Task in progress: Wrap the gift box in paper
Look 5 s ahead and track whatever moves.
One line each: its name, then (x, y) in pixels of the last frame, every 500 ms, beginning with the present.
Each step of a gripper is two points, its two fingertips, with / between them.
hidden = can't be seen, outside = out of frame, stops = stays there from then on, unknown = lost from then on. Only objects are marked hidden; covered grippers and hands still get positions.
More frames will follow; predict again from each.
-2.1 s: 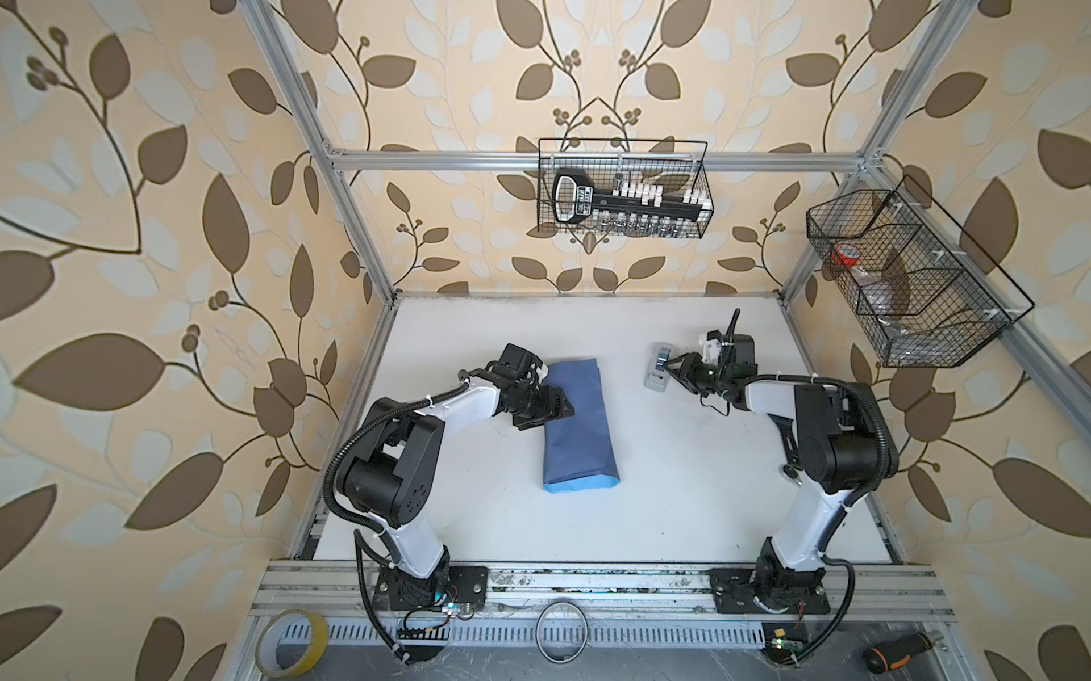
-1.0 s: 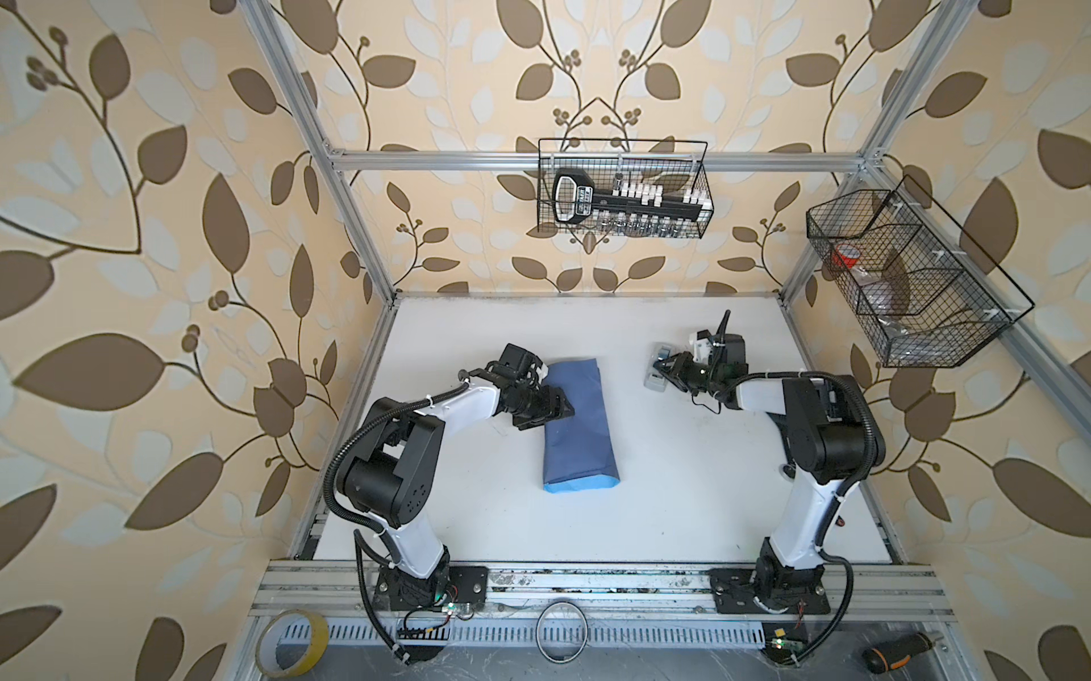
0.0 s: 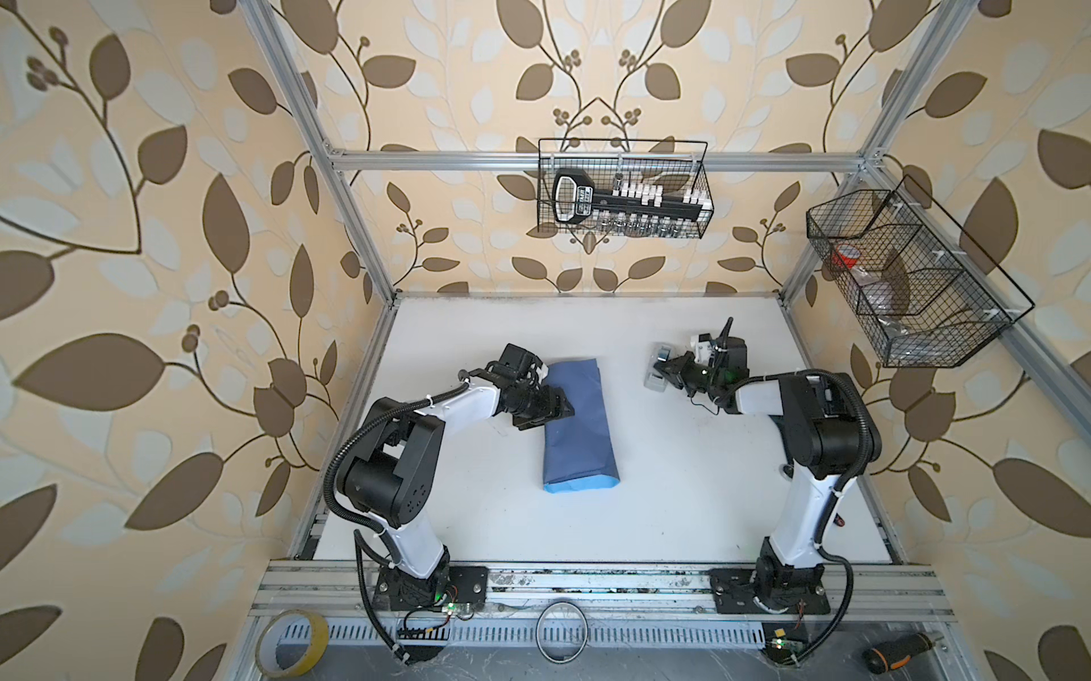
right gripper: (655, 368)/(658, 363) (657, 368)/(659, 364) (658, 369)/(660, 365) (655, 373)/(656, 369) (652, 383)/(653, 379) (653, 390)/(655, 387) (657, 396)/(658, 393) (650, 389)/(652, 386) (616, 397)/(618, 394) (604, 399)/(606, 395) (602, 397)/(604, 394)

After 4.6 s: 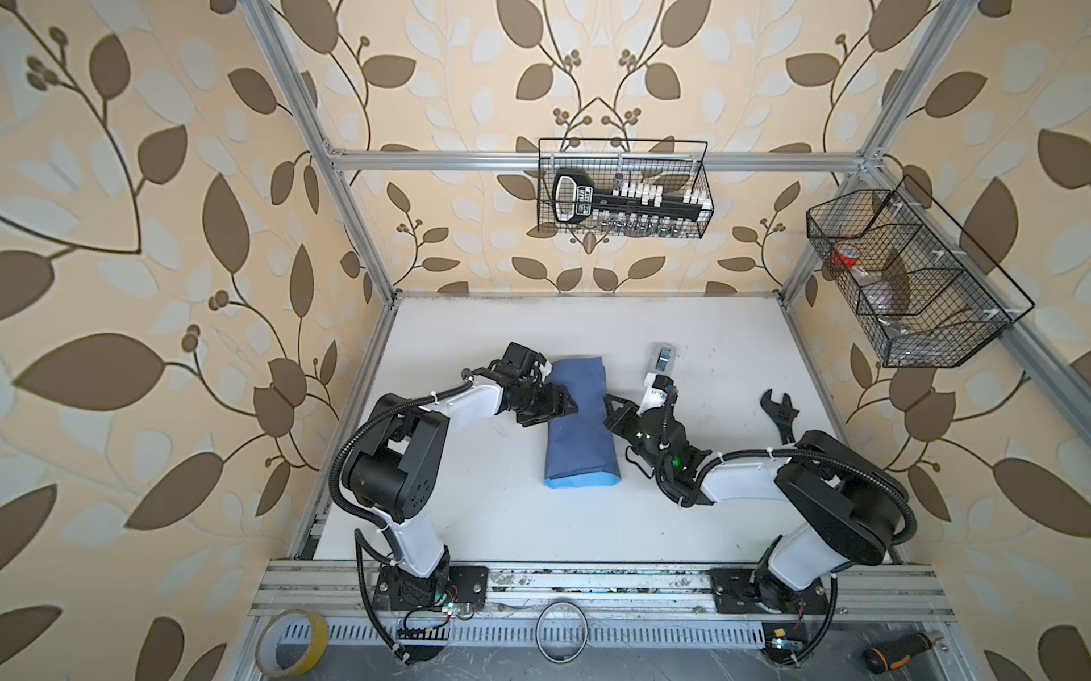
right gripper: (603, 398)/(605, 395) (602, 397)/(604, 394) (603, 399)/(605, 396) (603, 401)/(607, 397) (603, 403)/(608, 397) (617, 398)/(621, 391) (626, 394)/(628, 386) (604, 400)/(607, 392) (593, 403)/(596, 396) stops

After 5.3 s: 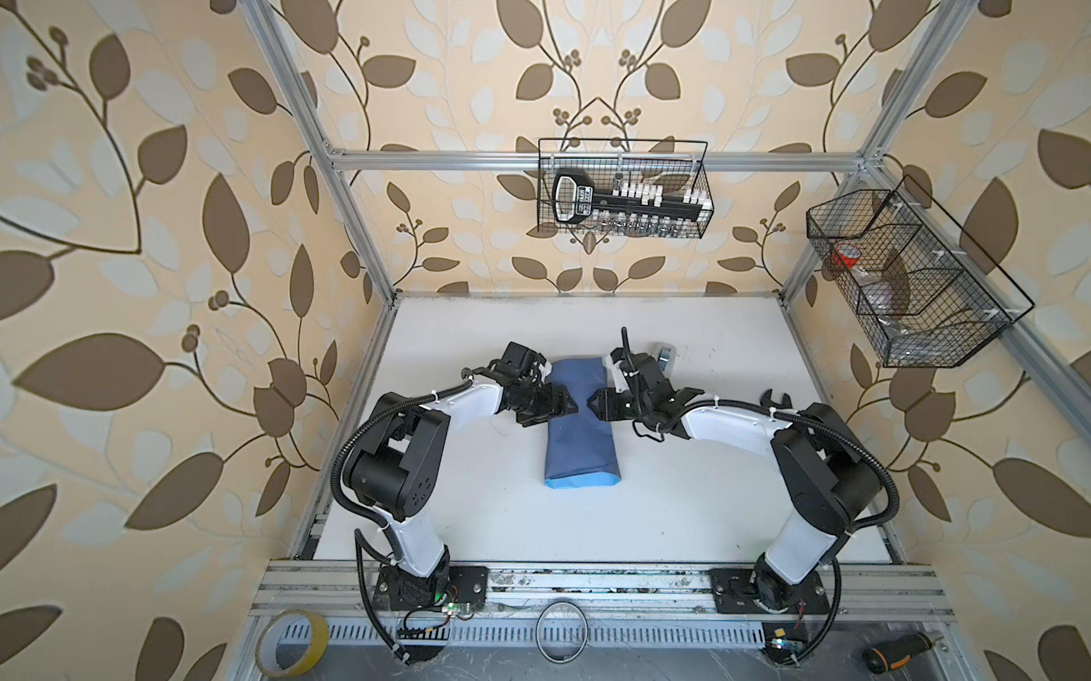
left gripper: (576, 412)/(578, 409) (576, 412)/(578, 409) (570, 411)/(571, 406) (568, 411)/(570, 406) (554, 422)/(556, 416) (564, 413)/(566, 409) (567, 423)/(569, 418) (567, 438)/(568, 432) (566, 453)/(568, 447) stops
right gripper: (588, 403)/(592, 398) (583, 402)/(586, 397) (590, 406)/(594, 401) (588, 415)/(592, 410) (585, 419)/(588, 414) (589, 413)/(592, 408) (592, 421)/(595, 416) (595, 432)/(597, 426) (598, 444)/(600, 437) (603, 449)/(604, 441) (608, 452)/(608, 443)

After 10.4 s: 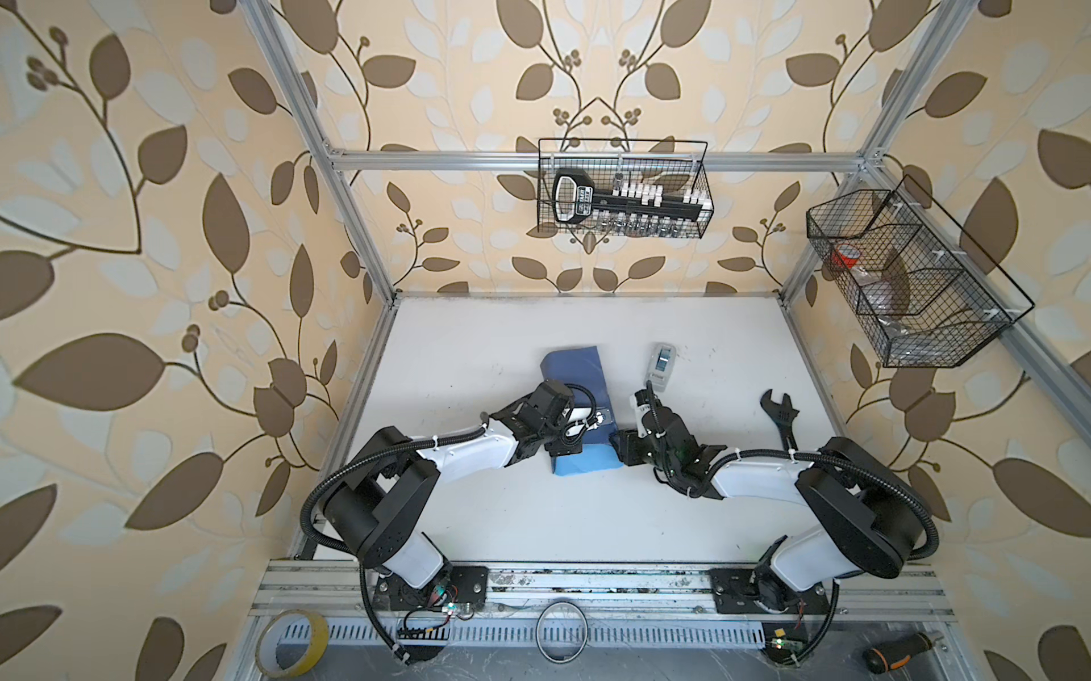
left gripper: (569, 453)/(576, 449) (569, 452)/(576, 449) (569, 451)/(576, 448) (569, 451)/(576, 448) (569, 451)/(576, 448) (569, 451)/(576, 448) (569, 451)/(576, 448) (569, 451)/(576, 448) (571, 453)/(578, 449) (578, 455)/(585, 451) (592, 455)/(598, 451)

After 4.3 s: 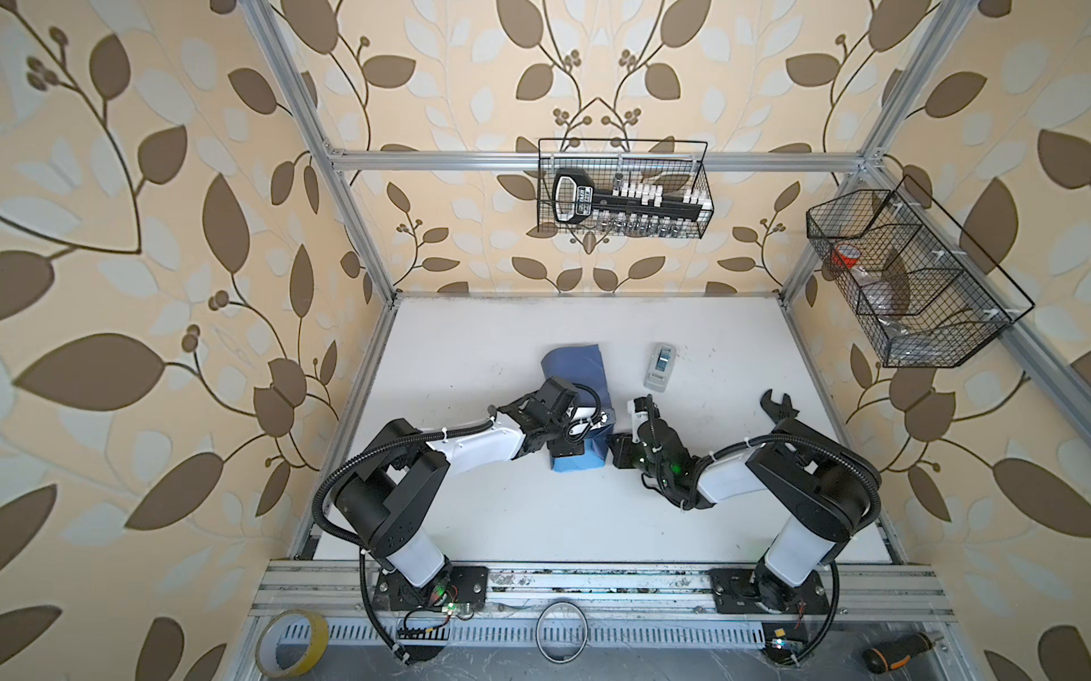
left gripper: (573, 455)/(580, 451) (587, 455)/(594, 451) (592, 453)/(598, 450) (592, 451)/(598, 448) (592, 451)/(598, 448) (593, 449)/(600, 446) (589, 436)/(596, 432) (573, 407)/(580, 402) stops

